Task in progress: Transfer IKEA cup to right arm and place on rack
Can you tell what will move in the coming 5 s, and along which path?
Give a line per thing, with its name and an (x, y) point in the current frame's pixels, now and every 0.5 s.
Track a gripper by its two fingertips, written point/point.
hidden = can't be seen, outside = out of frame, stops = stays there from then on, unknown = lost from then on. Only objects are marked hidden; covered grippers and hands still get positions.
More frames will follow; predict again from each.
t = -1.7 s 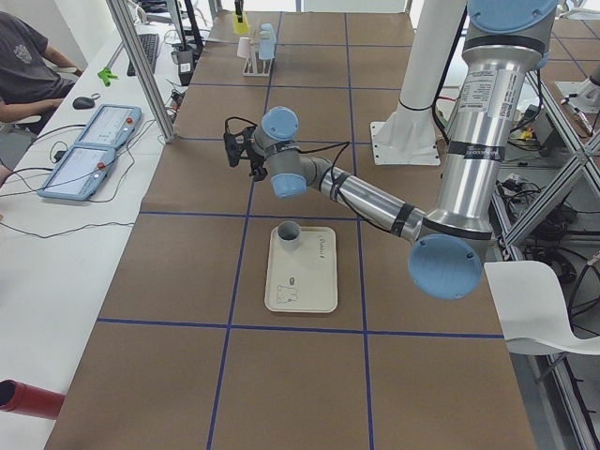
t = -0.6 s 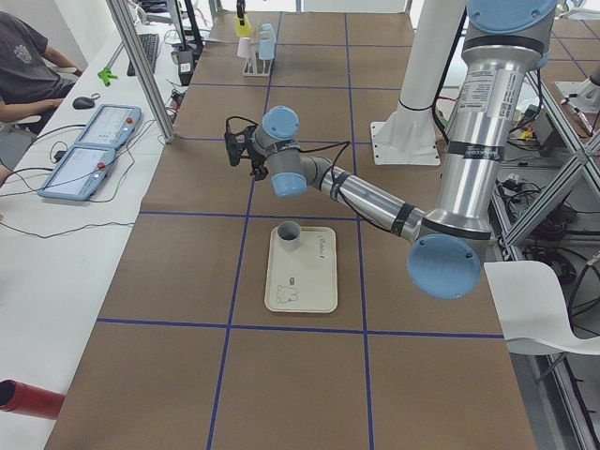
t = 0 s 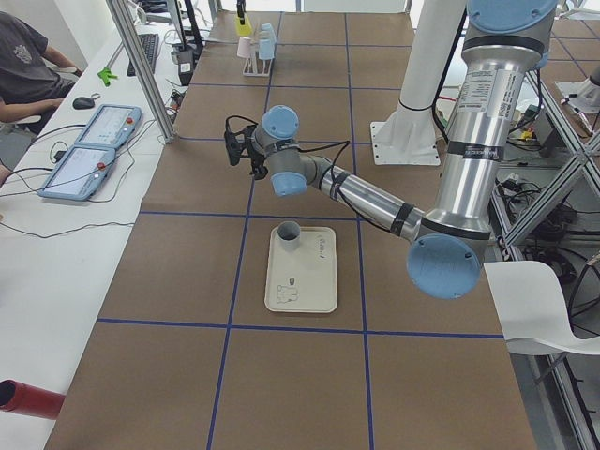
robot's left gripper: (252, 173)/(246, 146) (252, 172)/(246, 145) (252, 171)/(246, 144) (254, 167)/(247, 140) (254, 167)/(247, 140) (245, 189)/(243, 162) (257, 237)/(257, 210) (281, 251)/(281, 226) (290, 253)/(289, 230) (288, 254)/(288, 235) (290, 250)/(289, 238)

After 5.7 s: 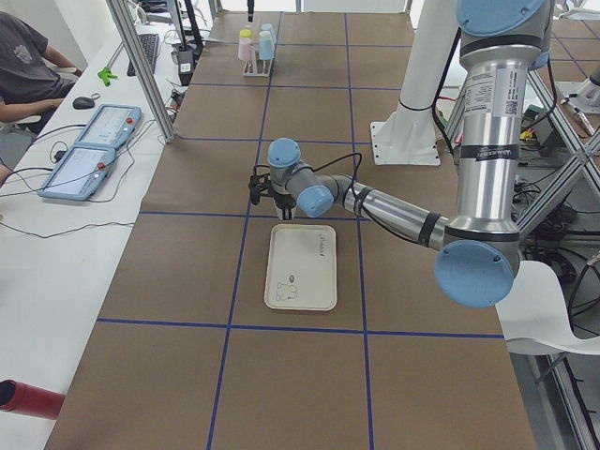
grey cup: (286, 207) hidden hidden hidden hidden hidden (284, 39) (287, 34) (290, 30) (293, 29) (295, 28)
robot's left gripper: (287, 215)/(287, 214) (272, 172)/(272, 171) (273, 120)/(273, 120) (291, 91)/(290, 91) (293, 71)/(292, 70) (290, 54)/(289, 54) (293, 44)/(292, 43) (298, 38)/(298, 38) (301, 36)/(300, 35) (304, 33)/(303, 32) (307, 32)/(306, 32)
robot's right gripper: (252, 24)/(252, 17) (255, 31)/(255, 25) (259, 48)/(260, 47) (271, 47)/(272, 54) (287, 36)/(286, 53) (294, 27)/(294, 50) (294, 20)/(294, 45) (296, 17)/(295, 43) stops

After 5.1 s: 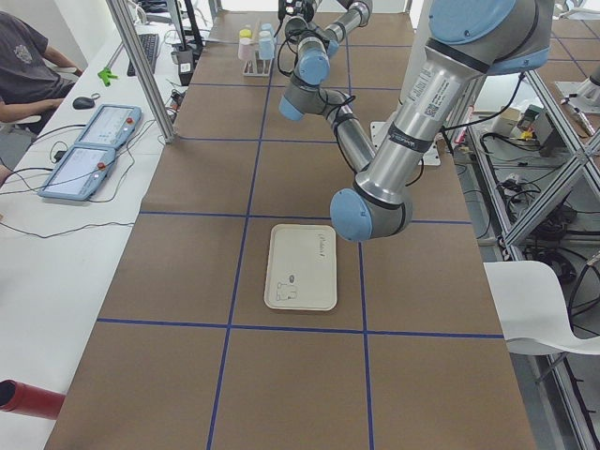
grey cup: (295, 27) (296, 27) (296, 27) (293, 28) (278, 38) (263, 47) (252, 44) (245, 26) (239, 8) (239, 10) (241, 13)
robot's left gripper: (307, 32)/(306, 32) (308, 32)/(307, 32) (315, 35)/(301, 31) (317, 42)/(292, 31) (302, 77)/(281, 58) (277, 108)/(262, 82) (254, 140)/(244, 112) (238, 165)/(230, 137) (232, 186)/(226, 158) (230, 209)/(227, 182) (232, 214)/(230, 187)
robot's right gripper: (296, 14)/(295, 40) (297, 17)/(295, 38) (297, 17)/(296, 37) (298, 17)/(296, 37) (288, 29)/(286, 47) (269, 50)/(267, 60) (248, 34)/(247, 40) (236, 16)/(236, 15) (239, 5)/(239, 0) (248, 7)/outside (241, 10)/(240, 3)

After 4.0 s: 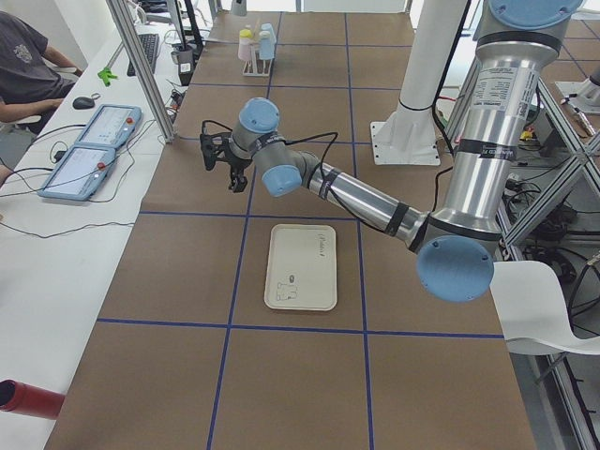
grey cup: (238, 7) (239, 10) (241, 13) (242, 17) (243, 21) (243, 23) (245, 25) stops
robot's left gripper: (231, 188)/(226, 160) (230, 210)/(227, 183) (232, 214)/(230, 187) (232, 213)/(230, 186) (233, 213)/(230, 186) (232, 213)/(230, 186) (232, 212)/(230, 186) (232, 211)/(230, 185) (234, 218)/(234, 192) (239, 250)/(245, 224) (246, 279)/(254, 251)
robot's right gripper: (240, 5)/outside (248, 7)/(247, 0) (241, 11)/(240, 4) (242, 17)/(241, 10) (242, 20)/(241, 13) (243, 23)/(242, 17) (244, 26)/(243, 19) (245, 27)/(243, 19) (244, 24)/(242, 15) (256, 13)/(254, 4) (277, 5)/outside

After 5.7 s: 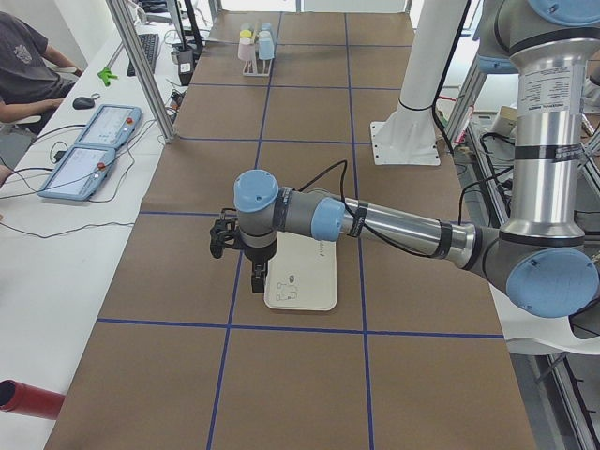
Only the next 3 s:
robot's right gripper: (285, 2)/outside (290, 4)/outside (289, 4)/outside (289, 4)/outside (289, 5)/outside (291, 7)/outside (295, 8)/(295, 1)

